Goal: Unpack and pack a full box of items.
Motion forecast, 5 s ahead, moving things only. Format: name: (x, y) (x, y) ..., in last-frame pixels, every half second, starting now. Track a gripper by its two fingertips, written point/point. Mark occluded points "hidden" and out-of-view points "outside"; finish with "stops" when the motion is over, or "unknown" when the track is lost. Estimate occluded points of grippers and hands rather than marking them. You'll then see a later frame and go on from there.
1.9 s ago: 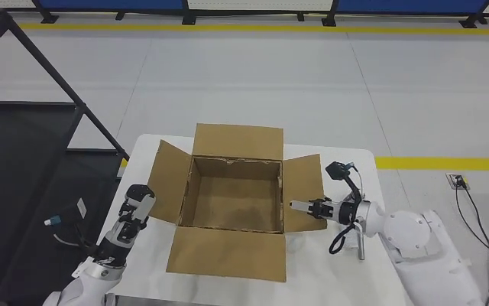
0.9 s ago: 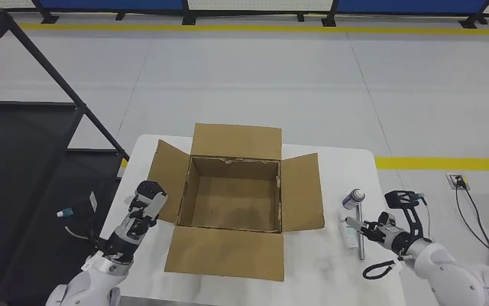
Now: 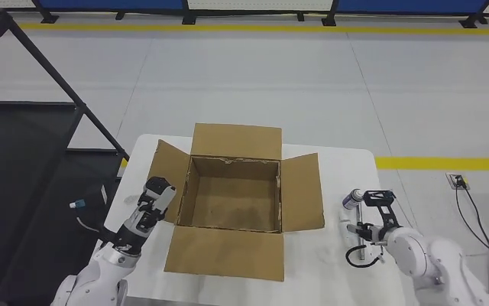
robot's right gripper: (346, 227)/(391, 226) (352, 223)/(374, 224) (352, 223)/(368, 224) (351, 223)/(366, 224) (353, 216)/(371, 218) (359, 211)/(379, 220) (356, 207)/(389, 226) (352, 212)/(391, 231) (353, 218)/(380, 231) (353, 221)/(372, 229) (355, 223)/(368, 229)

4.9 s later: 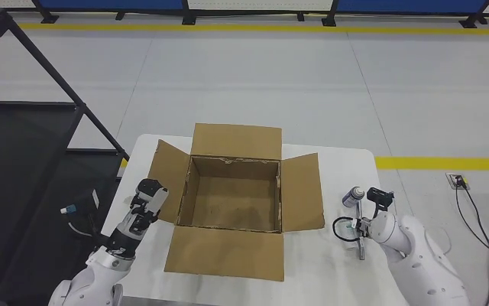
shiny metal rod: (361, 230) (366, 225) (384, 212) (342, 199) (301, 186) (262, 181) (249, 183) (240, 187) (233, 195) (234, 203) (235, 207)
white spray bottle: (348, 229) (343, 229) (337, 229) (334, 228) (332, 228) (330, 227) hidden hidden hidden hidden (330, 227)
robot's left gripper: (153, 181)/(165, 192) (151, 181)/(163, 191) (153, 180)/(164, 192) (148, 180)/(157, 193) (119, 176)/(123, 186) (93, 181)/(92, 189) (101, 185)/(100, 192) (101, 185)/(100, 192) (94, 185)/(92, 191) (92, 184)/(92, 190) (95, 182)/(90, 188)
robot's right gripper: (355, 222)/(368, 229) (361, 225)/(362, 225) (384, 209)/(384, 209) (387, 174)/(388, 175) (314, 169)/(315, 169) (255, 181)/(256, 180) (246, 181)/(247, 181) (236, 186)/(237, 185) (227, 193)/(228, 192) (232, 201)/(232, 200) (230, 208)/(238, 201)

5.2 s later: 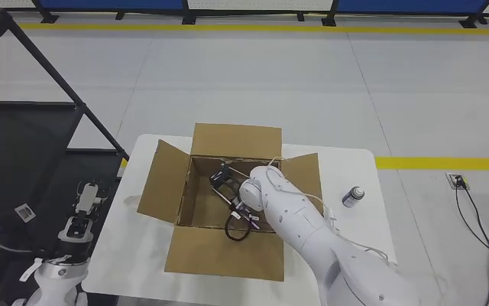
white spray bottle: (330, 227) hidden hidden hidden (330, 227) (330, 227) (330, 227) (330, 227) (331, 228) (323, 224) (286, 202)
robot's left gripper: (96, 181)/(92, 187) (104, 180)/(104, 185) (111, 176)/(115, 181) (118, 176)/(125, 183) (131, 178)/(140, 186) (141, 177)/(151, 186) (141, 175)/(152, 183) (142, 173)/(152, 182) (143, 174)/(153, 184) (140, 175)/(151, 186) (139, 176)/(148, 189)
robot's right gripper: (228, 209)/(240, 198) (221, 200)/(234, 188) (213, 188)/(224, 176) (210, 185)/(224, 170) (277, 186)/(321, 166) (317, 213)/(360, 204) (315, 223)/(356, 223) (313, 230)/(354, 229) (320, 231)/(341, 230) (324, 228)/(333, 228) (333, 181)/(344, 181)

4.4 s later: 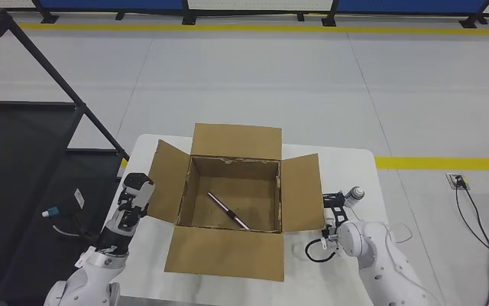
white spray bottle: (331, 228) (293, 206) (256, 185) (225, 186) (230, 199) (232, 202) stops
robot's left gripper: (140, 175)/(151, 185) (140, 176)/(150, 187) (120, 179)/(125, 190) (98, 179)/(100, 189) stops
robot's right gripper: (321, 231)/(337, 229) (332, 194)/(342, 194) (278, 166)/(288, 161) (223, 192)/(229, 185) (230, 202)/(236, 196) (229, 209)/(241, 197) (222, 208)/(243, 187) (212, 202)/(233, 178) (204, 192)/(227, 163) (228, 174)/(262, 149) (306, 161)/(349, 159)

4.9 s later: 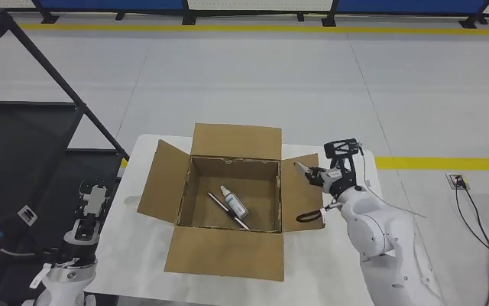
small blue aerosol can: hidden hidden hidden (352, 192) (321, 160) (266, 170) (245, 186) (247, 190) stops
robot's left gripper: (98, 179)/(100, 189) (98, 179)/(100, 189) (98, 179)/(100, 189) (98, 179)/(100, 189) (98, 179)/(100, 189) (98, 179)/(100, 189) (98, 179)/(100, 189) (98, 179)/(100, 189) (91, 178)/(92, 185) (106, 181)/(120, 177) (132, 183)/(150, 181)
robot's right gripper: (292, 164)/(335, 157) (337, 172)/(379, 183) (337, 185)/(376, 197) (351, 183)/(362, 186) (334, 146)/(346, 148) (245, 171)/(255, 165) (241, 184)/(250, 178) (240, 191)/(256, 181) (233, 189)/(257, 174) (245, 178)/(283, 160) (318, 186)/(347, 177)

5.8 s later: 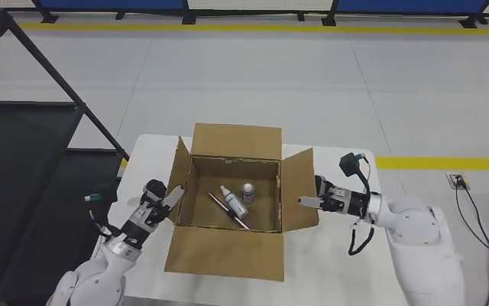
robot's left gripper: (158, 183)/(182, 189) (176, 182)/(200, 189) (184, 182)/(209, 189) (203, 186)/(225, 189) (208, 190)/(232, 192) (205, 184)/(228, 189) (164, 205)/(178, 210) (162, 253)/(167, 256) (181, 261)/(182, 273) (186, 242)/(187, 252) (190, 219)/(193, 220)
robot's right gripper: (300, 201)/(310, 182) (284, 204)/(289, 180) (274, 197)/(278, 181) (251, 201)/(259, 187) (243, 209)/(255, 189) (246, 199)/(256, 181) (247, 191)/(258, 176) (259, 157)/(275, 151) (269, 140)/(292, 145) (271, 138)/(282, 146) (278, 139)/(281, 143)

